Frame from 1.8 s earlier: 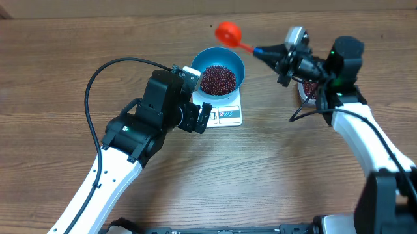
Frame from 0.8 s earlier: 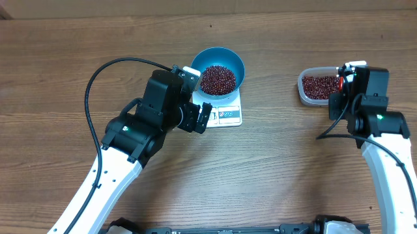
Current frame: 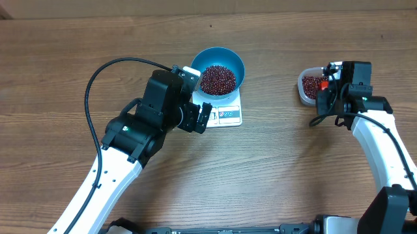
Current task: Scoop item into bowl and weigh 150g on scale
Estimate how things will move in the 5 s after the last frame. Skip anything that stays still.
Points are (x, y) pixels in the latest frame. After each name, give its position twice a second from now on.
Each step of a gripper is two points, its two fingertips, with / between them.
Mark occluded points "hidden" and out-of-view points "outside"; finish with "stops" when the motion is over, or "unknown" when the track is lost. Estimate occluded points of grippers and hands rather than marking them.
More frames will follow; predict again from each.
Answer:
red measuring scoop: (324, 88) (326, 91) (330, 90) (334, 92) (327, 92) (332, 90) (329, 91) (323, 91) (318, 91) (321, 92) (326, 88)
robot's right gripper: (325, 98)/(325, 98) (332, 99)/(332, 99) (335, 95)/(335, 95) (337, 99)/(337, 99) (331, 100)/(331, 100) (337, 97)/(337, 97) (332, 100)/(332, 100) (322, 99)/(322, 99) (320, 99)/(320, 99) (330, 101)/(330, 101) (345, 99)/(345, 99)

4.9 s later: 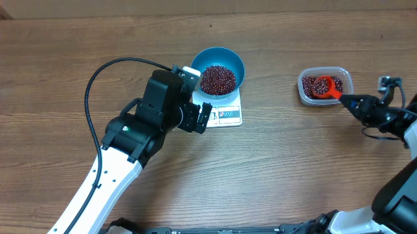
red measuring scoop: (327, 88) (324, 86) (321, 84) (317, 82) (286, 78) (254, 75) (235, 73) (229, 71) (230, 67) stops
robot's right gripper: (342, 99)/(342, 99) (348, 96)/(348, 96) (346, 93)/(346, 93) (334, 95)/(334, 95) (290, 90)/(290, 90) (268, 81)/(268, 81) (251, 79)/(251, 79) (247, 76)/(247, 76) (248, 73)/(249, 73) stops

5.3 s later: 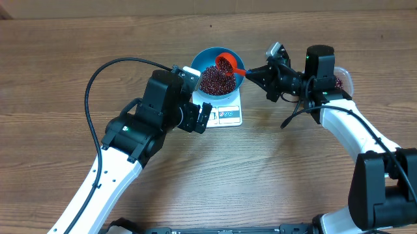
red measuring scoop: (231, 65) (233, 63) (232, 63) (232, 62) (232, 62) (232, 61) (261, 58) (334, 54) (334, 80) (327, 91) (323, 89)
robot's right gripper: (249, 73)/(249, 73) (251, 71)/(251, 71) (251, 72)/(251, 71) (251, 72)/(251, 71) (251, 72)/(251, 72) (251, 71)/(251, 71) (265, 57)/(265, 57) (344, 68)/(344, 68) (341, 89)/(341, 89) (335, 99)/(335, 99) (327, 99)/(327, 99)

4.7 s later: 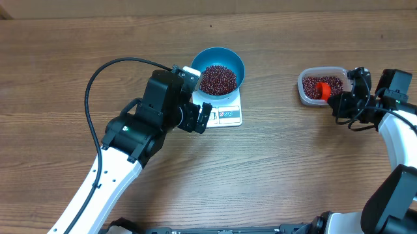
red measuring scoop: (324, 92) (322, 87) (321, 82) (322, 76) (300, 73) (265, 70) (245, 69) (230, 68) (231, 66) stops
robot's right gripper: (330, 101)/(330, 101) (329, 94)/(329, 94) (347, 94)/(347, 94) (342, 88)/(342, 88) (321, 87)/(321, 87) (285, 78)/(285, 78) (261, 72)/(261, 72) (249, 74)/(249, 74) stops

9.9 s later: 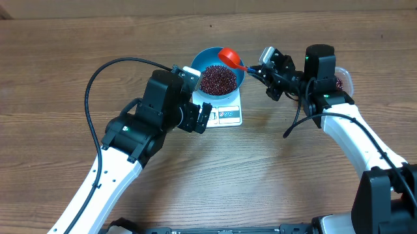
red measuring scoop: (233, 59) (233, 58) (234, 58) (249, 60) (284, 68) (319, 76) (327, 84) (334, 91) (332, 91) stops
robot's right gripper: (251, 69)/(251, 69) (251, 70)/(251, 70) (251, 71)/(251, 71) (262, 63)/(262, 63) (288, 64)/(288, 64) (329, 84)/(329, 84) (343, 97)/(343, 97) (341, 99)/(341, 100) (338, 99)/(338, 99) stops

